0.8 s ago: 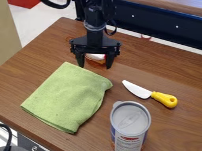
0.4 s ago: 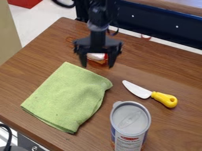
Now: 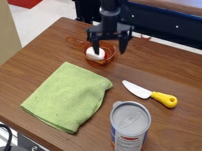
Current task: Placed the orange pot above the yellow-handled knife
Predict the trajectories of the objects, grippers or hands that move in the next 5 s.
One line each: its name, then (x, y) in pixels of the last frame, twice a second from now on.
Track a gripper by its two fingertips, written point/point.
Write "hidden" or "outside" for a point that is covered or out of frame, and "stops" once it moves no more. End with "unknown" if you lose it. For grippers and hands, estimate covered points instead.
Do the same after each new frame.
transparent orange pot: (98, 53) (98, 53) (98, 53) (97, 53) (97, 53) (98, 53) (108, 50) (120, 46) (133, 42) (157, 53) (170, 65)
red and white toy sushi: (96, 54) (96, 54) (96, 54) (96, 54) (94, 54) (95, 53) (105, 49) (118, 44) (130, 39) (155, 50) (168, 62)
black robot gripper: (97, 54)/(122, 53) (102, 47)/(125, 45) (104, 44)/(126, 41) (102, 48)/(123, 46) (104, 54)/(122, 52) (110, 55)/(119, 53) (120, 54)/(126, 54) (131, 53)/(136, 54) (142, 51)/(146, 54) (165, 66)/(169, 69) (177, 79)/(181, 82)

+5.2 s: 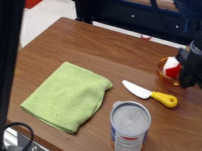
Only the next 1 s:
transparent orange pot: (174, 70) (173, 73) (173, 76)
red and white toy sushi: (172, 67) (169, 70) (166, 73)
black robot gripper: (181, 84)/(185, 88) (177, 81)/(188, 88) (172, 77)/(191, 88)

